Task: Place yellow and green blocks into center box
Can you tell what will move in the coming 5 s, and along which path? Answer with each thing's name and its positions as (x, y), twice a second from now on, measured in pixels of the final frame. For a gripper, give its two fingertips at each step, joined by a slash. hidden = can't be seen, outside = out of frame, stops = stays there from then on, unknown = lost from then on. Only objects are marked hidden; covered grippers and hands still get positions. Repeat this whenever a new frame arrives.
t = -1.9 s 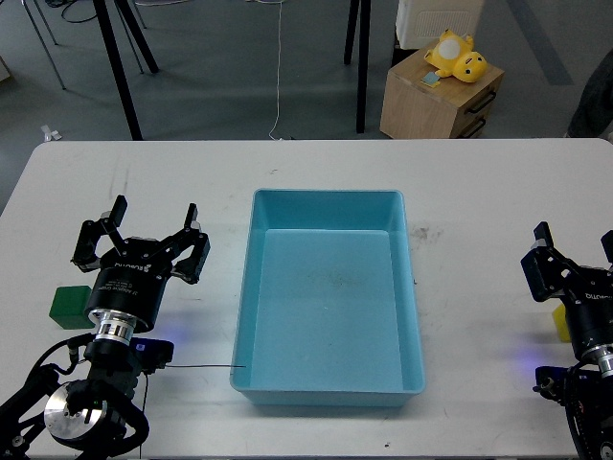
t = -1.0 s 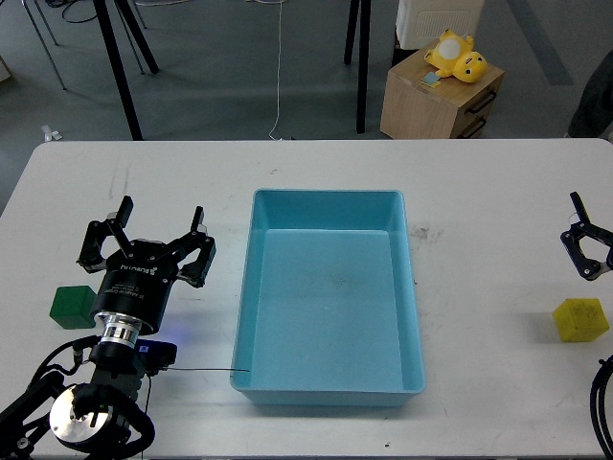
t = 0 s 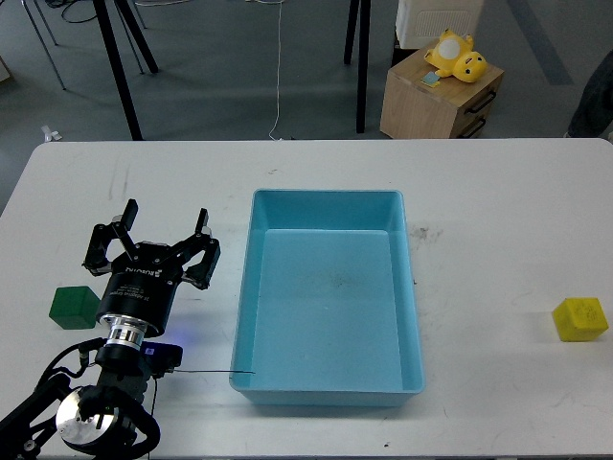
yellow block: (580, 319) (580, 319) (580, 319) (580, 319) (578, 308) (562, 148) (465, 161) (356, 213) (310, 276) (298, 299) (298, 298)
right gripper: outside (579, 298)/(611, 268) (566, 301)/(604, 284) (553, 310)/(588, 307) (551, 303)/(578, 300) (534, 145)/(564, 139) (439, 179)/(474, 146) (337, 233)/(363, 195) (294, 295)/(314, 257) (284, 317)/(294, 280) (313, 249)/(334, 207)

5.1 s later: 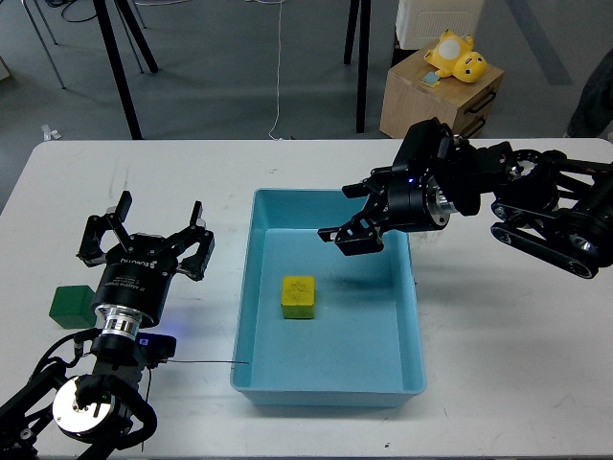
green block: (75, 307) (75, 307) (75, 307) (75, 307) (75, 307) (75, 307) (75, 307) (74, 306) (78, 291) (80, 257) (164, 182)
left gripper: (127, 193)/(198, 202) (92, 115)/(164, 150) (63, 100)/(112, 125) (82, 158)/(110, 165) (51, 230)/(86, 275) (49, 267)/(85, 305) (60, 275)/(93, 312) (62, 288)/(90, 321) (68, 275)/(95, 307) (69, 241)/(97, 274) (152, 161)/(180, 206)
right gripper: (319, 234)/(343, 191) (366, 48)/(398, 34) (496, 68)/(520, 54) (591, 154)/(611, 139) outside outside outside outside outside outside outside

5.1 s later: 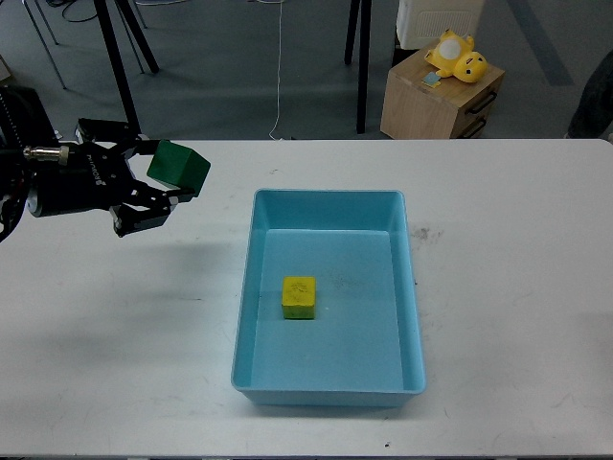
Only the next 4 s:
green block: (179, 169) (257, 231) (278, 257) (291, 268) (301, 272) (300, 271) (299, 277) stops
left gripper: (167, 147)/(194, 194) (254, 208)/(266, 258) (275, 236)/(284, 284) (288, 247)/(297, 295) (297, 252)/(307, 299) (296, 246)/(310, 294) (293, 225)/(310, 272) (256, 157)/(286, 192) (147, 56)/(192, 112)
right gripper: outside outside outside outside outside outside outside (599, 242)/(611, 237) (557, 191)/(611, 198)

